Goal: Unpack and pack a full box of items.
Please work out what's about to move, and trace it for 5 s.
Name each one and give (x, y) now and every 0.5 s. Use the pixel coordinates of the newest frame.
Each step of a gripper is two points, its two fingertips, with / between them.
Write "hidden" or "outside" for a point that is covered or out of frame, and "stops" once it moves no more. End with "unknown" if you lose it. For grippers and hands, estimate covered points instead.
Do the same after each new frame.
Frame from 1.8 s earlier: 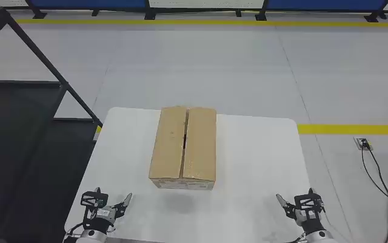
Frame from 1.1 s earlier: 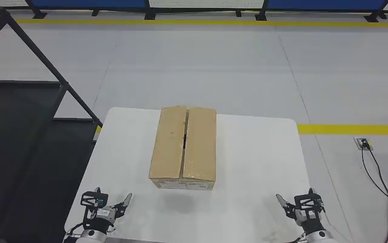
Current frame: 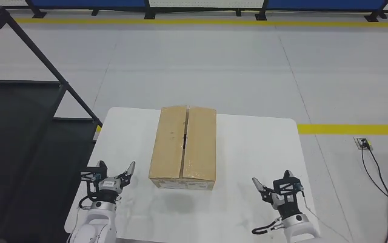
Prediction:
brown cardboard box: (184, 149) (187, 149) (189, 149) (193, 149) (197, 148) (200, 146) stops
robot's left gripper: (100, 163)/(136, 163) (118, 160)/(152, 165) (129, 162)/(162, 171) (145, 164)/(177, 179) (159, 163)/(190, 183) (176, 163)/(205, 186) (126, 154)/(162, 163) (99, 154)/(138, 156) (101, 153)/(142, 156) (102, 156)/(142, 158) (100, 157)/(141, 158)
robot's right gripper: (251, 180)/(288, 172) (243, 170)/(281, 165) (245, 170)/(282, 165) (244, 171)/(281, 163) (255, 174)/(290, 167) (261, 171)/(299, 168) (241, 176)/(267, 170) (234, 177)/(252, 172) (231, 164)/(234, 168) (228, 161)/(225, 166) (220, 161)/(219, 165)

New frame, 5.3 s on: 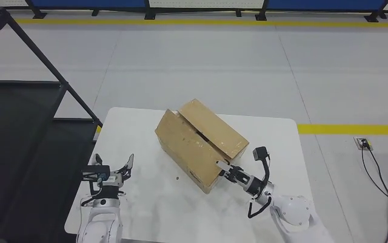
brown cardboard box: (200, 145) (201, 148) (204, 154) (208, 159) (210, 160) (210, 160) (210, 160) (212, 162) (215, 163) (218, 164) (219, 162)
clear tape strip: hidden hidden hidden (178, 122) (179, 123) (179, 123) (179, 123) (179, 126) (180, 129) (181, 132) (178, 134)
robot's left gripper: (94, 155)/(135, 155) (80, 154)/(121, 148) (85, 154)/(124, 147) (111, 146)/(146, 149) (125, 139)/(158, 144) (132, 141)/(164, 149) (136, 138)/(167, 147) (143, 141)/(174, 155) (146, 144)/(176, 159) (148, 149)/(178, 165) (150, 152)/(180, 168)
robot's right gripper: (217, 161)/(217, 163) (219, 163)/(219, 163) (225, 172)/(225, 172) (233, 177)/(233, 177) (237, 180)/(237, 179) (239, 185)/(235, 178) (253, 205)/(254, 185) (245, 212)/(265, 197) (245, 215)/(264, 196) (238, 214)/(266, 194) (240, 197)/(271, 186)

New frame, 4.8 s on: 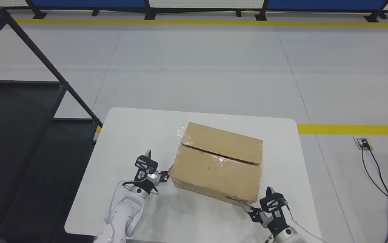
clear tape strip: (180, 133) (176, 136) (176, 136) (176, 136) (176, 136) (176, 136) (172, 140) (169, 139) (170, 143) stops
robot's left gripper: (148, 150)/(178, 166) (153, 153)/(183, 170) (139, 153)/(166, 173) (143, 149)/(169, 169) (155, 140)/(178, 160) (153, 135)/(179, 150) (141, 132)/(171, 141) (129, 134)/(163, 139) (143, 144)/(172, 157) (151, 142)/(177, 158) (137, 133)/(166, 143)
robot's right gripper: (237, 203)/(269, 188) (242, 193)/(274, 183) (245, 217)/(271, 190) (243, 215)/(269, 188) (244, 218)/(270, 190) (245, 219)/(272, 192) (245, 217)/(271, 189) (244, 215)/(269, 187) (244, 214)/(269, 186) (244, 217)/(269, 189) (246, 221)/(272, 192)

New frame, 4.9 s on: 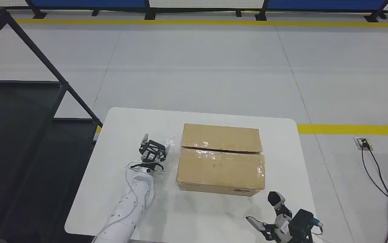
clear tape strip: (170, 142) (161, 143) (157, 147) (152, 151) (146, 154) (140, 157) (139, 158) (144, 156) (147, 157) stops
robot's left gripper: (143, 134)/(171, 146) (123, 136)/(157, 139) (112, 145)/(147, 144) (104, 150)/(139, 146) (91, 155)/(127, 148) (74, 163)/(111, 152) (62, 169)/(99, 155) (49, 174)/(87, 156) (71, 153)/(115, 149) (80, 150)/(122, 149) (113, 145)/(141, 153)
robot's right gripper: (246, 221)/(272, 192) (245, 219)/(271, 190) (246, 217)/(271, 188) (245, 216)/(270, 187) (245, 216)/(268, 186) (243, 215)/(266, 184) (242, 213)/(264, 182) (238, 211)/(260, 180) (257, 205)/(272, 171) (257, 195)/(273, 167) (268, 171)/(273, 156)

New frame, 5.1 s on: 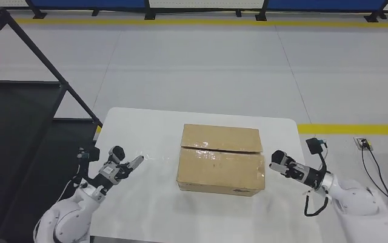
brown cardboard box: (221, 160) (221, 160) (219, 160) (219, 160) (218, 169) (218, 169) (218, 169) (218, 169) (218, 165) (218, 163) (218, 168)
robot's left gripper: (119, 148)/(143, 158) (126, 151)/(145, 158) (132, 155)/(146, 160) (143, 158)/(155, 168) (167, 182)/(174, 193) (176, 190)/(187, 200) stops
robot's right gripper: (271, 166)/(273, 154) (269, 163)/(270, 155) (273, 168)/(262, 159) (280, 193)/(262, 178) (265, 216)/(256, 198) (287, 178)/(264, 172) (277, 163)/(261, 165) (259, 141)/(250, 155) (255, 110)/(249, 125) (238, 100)/(245, 113) (236, 104)/(246, 118)

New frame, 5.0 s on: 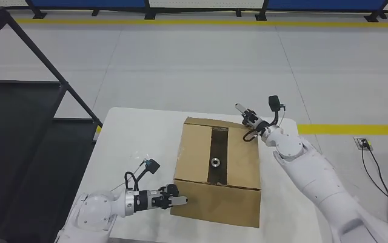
robot's left gripper: (176, 190)/(187, 200) (166, 178)/(168, 190) (123, 160)/(122, 161) (135, 164)/(138, 164) (142, 171)/(148, 176) (158, 169)/(180, 182) (161, 159)/(184, 164) (150, 160)/(172, 161) (128, 162)/(147, 155) (130, 173)/(150, 165) (133, 176)/(153, 167)
robot's right gripper: (236, 104)/(246, 118) (240, 106)/(237, 118) (218, 139)/(222, 148) (205, 140)/(212, 151) (202, 136)/(202, 149) (190, 134)/(186, 145) (182, 139)/(179, 149) (194, 131)/(188, 138) (230, 129)/(218, 134) (252, 129)/(234, 133) (255, 131)/(238, 135)

